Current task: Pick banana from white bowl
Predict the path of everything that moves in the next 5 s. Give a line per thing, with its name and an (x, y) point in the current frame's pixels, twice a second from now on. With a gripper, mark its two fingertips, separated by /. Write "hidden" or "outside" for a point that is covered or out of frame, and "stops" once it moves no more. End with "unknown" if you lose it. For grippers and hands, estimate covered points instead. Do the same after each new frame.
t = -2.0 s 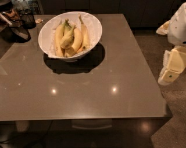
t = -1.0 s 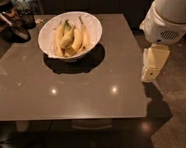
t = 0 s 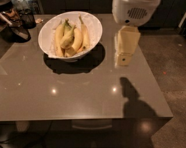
robot gripper with beige fingers: (120, 66)/(118, 16) (109, 62)/(109, 13) (99, 58)/(99, 10) (90, 51)/(90, 8) (82, 48)/(82, 8) (74, 48)/(73, 8) (66, 47)/(64, 9) (62, 45)/(60, 8) (60, 45)/(60, 10) (59, 45)/(60, 12) (60, 48)/(61, 16)

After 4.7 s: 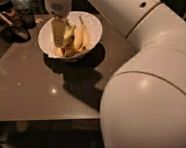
robot gripper with beige fingers: (59, 46)/(60, 14) (61, 49)/(62, 17) (63, 51)/(65, 20) (65, 52)/(68, 22) (66, 53)/(69, 24) (67, 52)/(69, 27) (69, 48)/(69, 34) (69, 47)/(69, 35) stops

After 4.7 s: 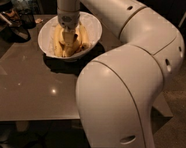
robot gripper with beige fingers: (69, 46)/(69, 35) (69, 46)/(69, 35) (69, 46)/(69, 35) (69, 46)/(69, 35) (69, 46)/(69, 35) (69, 46)/(69, 35) (69, 46)/(69, 35) (69, 46)/(69, 35) (68, 49)/(69, 32) (66, 52)/(69, 27) (62, 53)/(69, 22)

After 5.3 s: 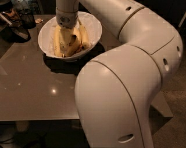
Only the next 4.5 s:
yellow banana with greenish stem: (67, 37) (67, 37) (63, 35) (57, 33) (51, 31) (51, 32) (45, 33) (45, 33) (49, 37) (47, 38)
robot gripper with beige fingers: (64, 53)/(68, 26) (65, 51)/(68, 30) (63, 48)/(65, 31) (60, 44)/(62, 30) (57, 40)/(58, 30) (58, 41)/(58, 30) (53, 42)/(53, 31) (53, 43)/(55, 31) (57, 51)/(59, 38) (57, 52)/(58, 38)

